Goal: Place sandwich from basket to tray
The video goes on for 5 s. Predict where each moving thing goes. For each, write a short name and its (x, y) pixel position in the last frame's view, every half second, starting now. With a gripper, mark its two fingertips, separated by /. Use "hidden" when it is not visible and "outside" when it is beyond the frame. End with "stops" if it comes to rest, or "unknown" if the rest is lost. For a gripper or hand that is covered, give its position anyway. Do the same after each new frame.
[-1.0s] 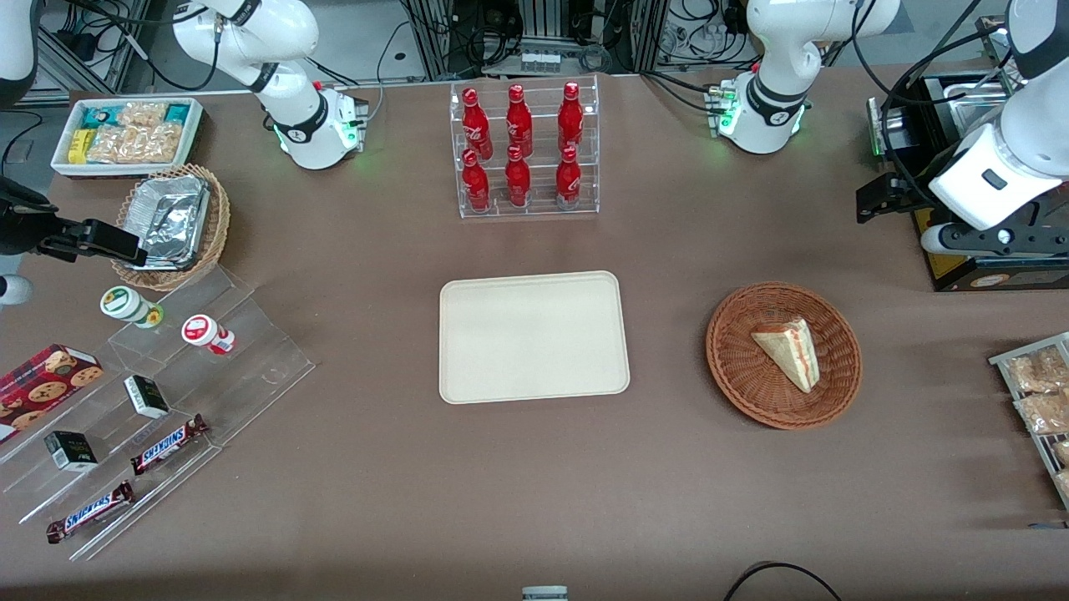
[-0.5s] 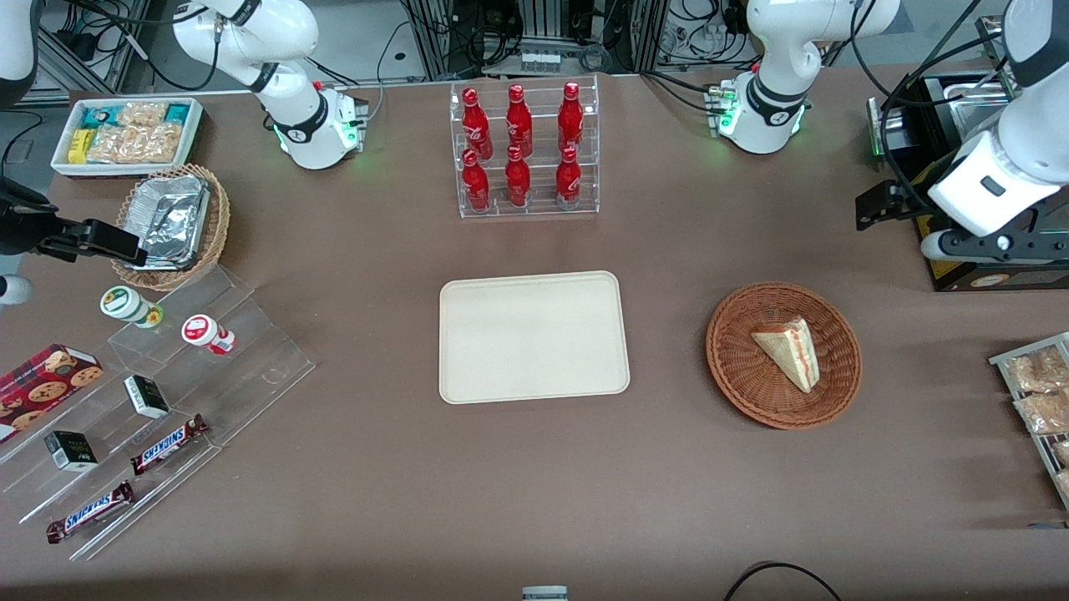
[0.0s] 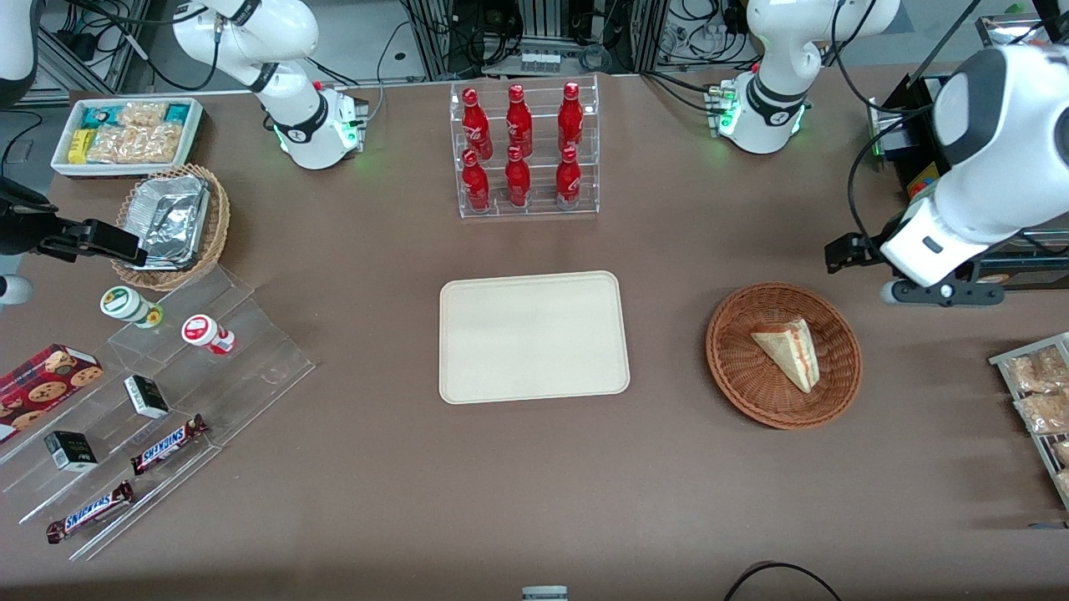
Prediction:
triangular sandwich: (790, 352) (790, 352) (790, 352) (790, 352) (790, 352) (790, 352) (790, 352) (785, 347) (745, 342) (689, 339) (617, 339)
gripper: (832, 268)/(891, 269) (809, 292)/(863, 293) (799, 305)/(850, 304) (797, 324)/(839, 306) (790, 339)/(823, 312) (781, 348)/(813, 321) (776, 352)/(805, 327) (780, 340)/(791, 330) (749, 321)/(756, 318) (681, 316)/(689, 315) (608, 318)/(616, 316)

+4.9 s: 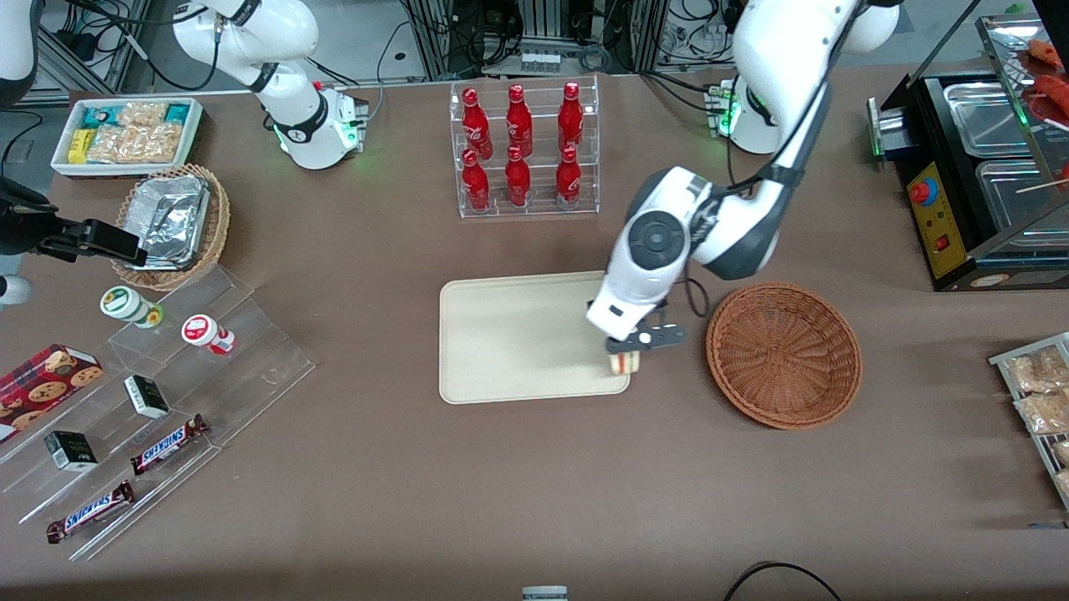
triangular sandwich: (621, 339) (589, 338) (556, 336) (536, 336) stops
gripper: (618, 318)/(626, 317) (564, 318)/(572, 316) (537, 317)/(545, 316) (532, 319)/(539, 317) (518, 324)/(547, 316) (506, 312)/(553, 300) (535, 304)/(584, 293) (589, 319)/(642, 310) (670, 322)/(727, 321) (762, 299)/(822, 303) (828, 246)/(893, 251)

